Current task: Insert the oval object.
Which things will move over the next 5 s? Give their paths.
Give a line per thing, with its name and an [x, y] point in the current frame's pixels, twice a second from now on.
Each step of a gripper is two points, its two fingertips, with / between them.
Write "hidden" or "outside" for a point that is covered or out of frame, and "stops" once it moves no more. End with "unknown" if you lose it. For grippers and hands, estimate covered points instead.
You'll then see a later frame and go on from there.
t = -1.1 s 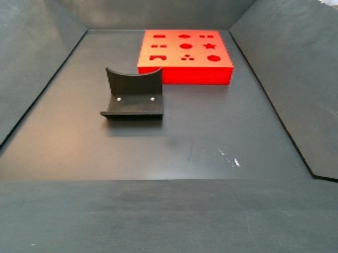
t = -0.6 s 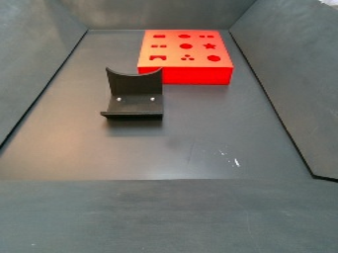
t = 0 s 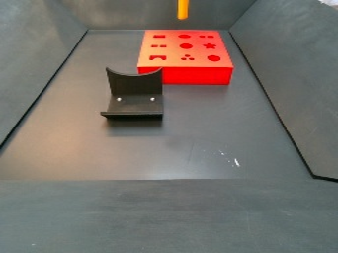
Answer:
orange oval peg: [183, 2] [183, 7] [184, 9] [183, 10] [183, 13] [184, 17] [184, 18] [184, 18] [184, 18] [184, 18] [185, 23]
robot gripper: outside outside [187, 3]/[184, 1] [185, 4]/[183, 2] [184, 8]/[183, 5] [184, 13]/[183, 11] [184, 14]/[184, 12] [184, 14]/[183, 12] [185, 14]/[183, 12] [185, 15]/[184, 12] [186, 20]/[184, 18]

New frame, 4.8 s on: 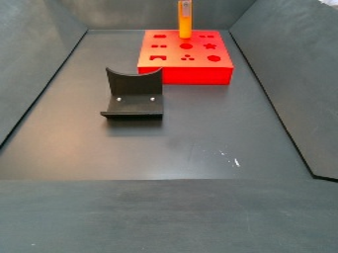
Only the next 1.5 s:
orange oval peg: [185, 20] [185, 29] [185, 32] [184, 34]
robot gripper: [186, 16]/[184, 14] [186, 26]/[184, 23] [186, 30]/[184, 27] [185, 32]/[184, 29]

